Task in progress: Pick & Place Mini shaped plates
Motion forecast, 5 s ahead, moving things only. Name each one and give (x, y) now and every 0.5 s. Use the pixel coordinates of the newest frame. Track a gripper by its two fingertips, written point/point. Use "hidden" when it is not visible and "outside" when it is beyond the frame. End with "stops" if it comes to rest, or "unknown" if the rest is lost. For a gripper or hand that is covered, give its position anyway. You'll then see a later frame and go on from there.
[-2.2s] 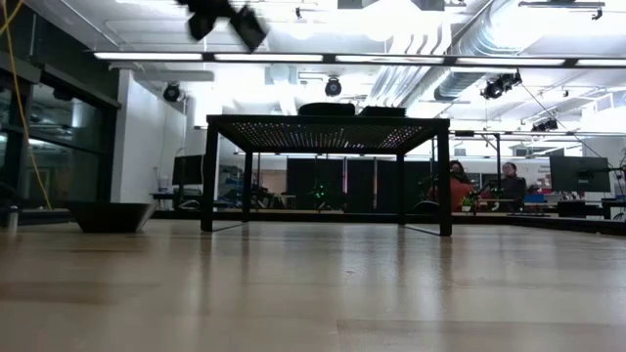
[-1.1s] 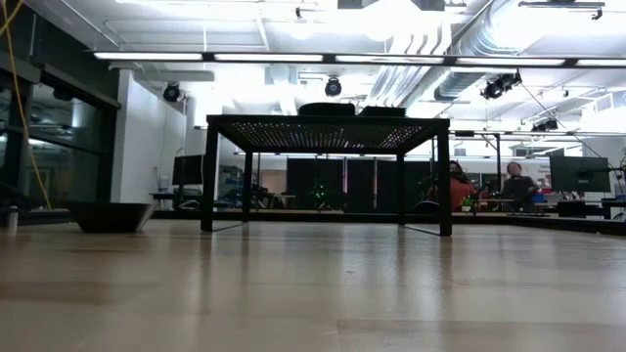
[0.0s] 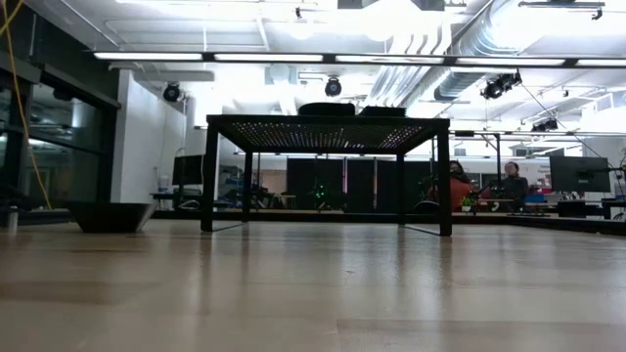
small black square dish: hidden hidden hidden hidden hidden hidden (354, 39) (360, 67) (370, 87) (379, 94) (385, 95)
robot's right gripper: outside outside outside outside outside outside (365, 21)/(365, 21) (350, 66)/(350, 66) (367, 88)/(367, 88) (392, 90)/(392, 90) (387, 87)/(387, 87)

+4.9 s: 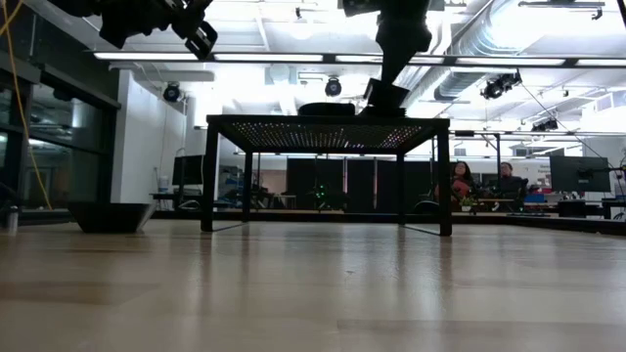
small black square dish: (385, 95) (384, 97) (376, 100) (381, 104) (382, 107) (383, 107) (383, 107) (383, 107) (383, 107) (389, 107) (390, 108)
robot's right gripper: (388, 86)/(388, 86) (386, 89)/(386, 89) (378, 93)/(378, 93) (384, 98)/(384, 98) (386, 101)/(384, 99) (384, 81)/(383, 80) (351, 77)/(351, 77) (359, 87)/(359, 87) (352, 96)/(352, 96) (356, 99)/(356, 99) (359, 76)/(359, 76)

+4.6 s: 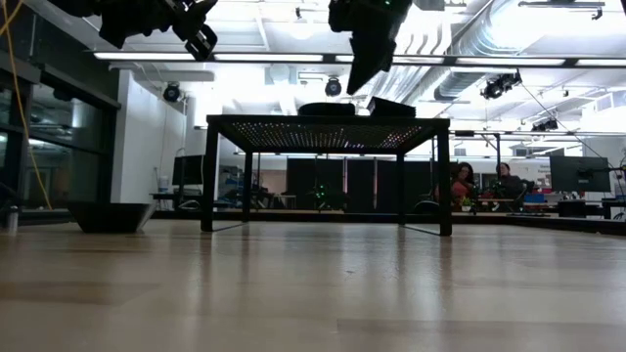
robot's right gripper: (352, 94)/(352, 94) (378, 76)/(378, 76) (401, 82)/(401, 83) (390, 106)/(392, 110) (396, 109)/(397, 112) (393, 110)/(394, 113) (392, 119)/(393, 122) (392, 118)/(392, 121) (396, 103)/(396, 103) stops

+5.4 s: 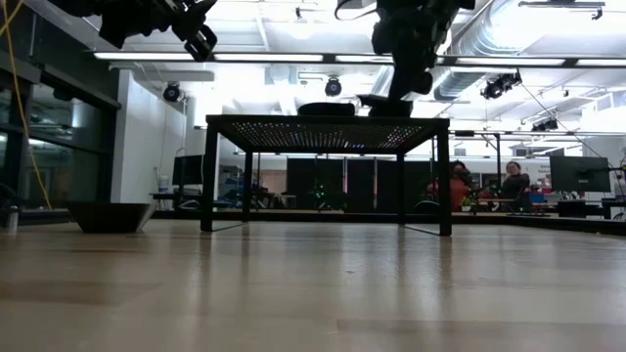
robot's right gripper: (391, 102)/(391, 102) (389, 111)/(389, 112) (385, 107)/(386, 111) (381, 107)/(382, 110) (380, 110)/(381, 113) (380, 111)/(380, 111) (380, 109)/(380, 109) (381, 93)/(381, 93) (390, 93)/(390, 93) (385, 92)/(385, 92) (387, 87)/(387, 87)

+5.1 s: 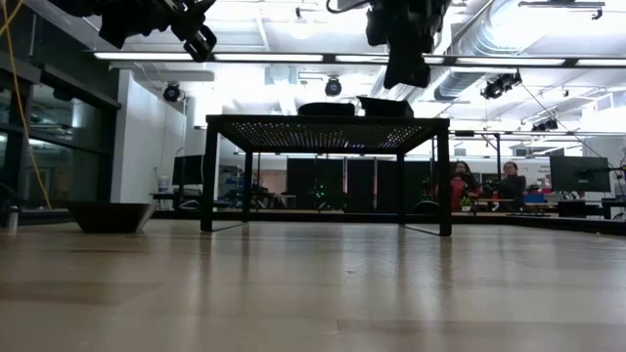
shallow black mini plate: (389, 112) (389, 112) (389, 112) (390, 112) (392, 112) (392, 112) (392, 112) (384, 112) (377, 112) stops
robot's left gripper: outside outside outside outside outside outside outside outside outside (223, 3)/outside (235, 24)/(227, 5)
robot's right gripper: (387, 86)/(387, 86) (394, 100)/(394, 100) (392, 100)/(392, 100) (393, 105)/(393, 105) (402, 107)/(402, 107) (402, 89)/(402, 89) (427, 96)/(427, 96) (418, 108)/(418, 108) (411, 111)/(411, 111) (410, 76)/(410, 76) (405, 75)/(405, 75)

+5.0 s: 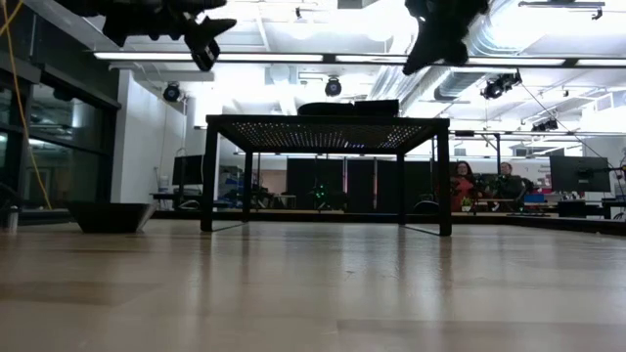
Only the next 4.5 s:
black flared dish: (111, 217) (111, 217) (111, 217) (111, 217) (111, 217) (111, 217) (111, 217) (111, 217) (110, 212) (110, 204)
robot's left gripper: (234, 22)/(226, 3) (227, 71)/(227, 54) (184, 129)/(192, 116) (151, 164)/(163, 155) (124, 180)/(131, 176) (127, 182)/(132, 177) (120, 202)/(127, 199) (123, 211)/(128, 208) (111, 209)/(112, 209) (115, 157)/(115, 157)
robot's right gripper: (404, 73)/(404, 73) (426, 72)/(426, 72) (447, 70)/(447, 70) (478, 59)/(478, 59) (486, 54)/(484, 62) stops

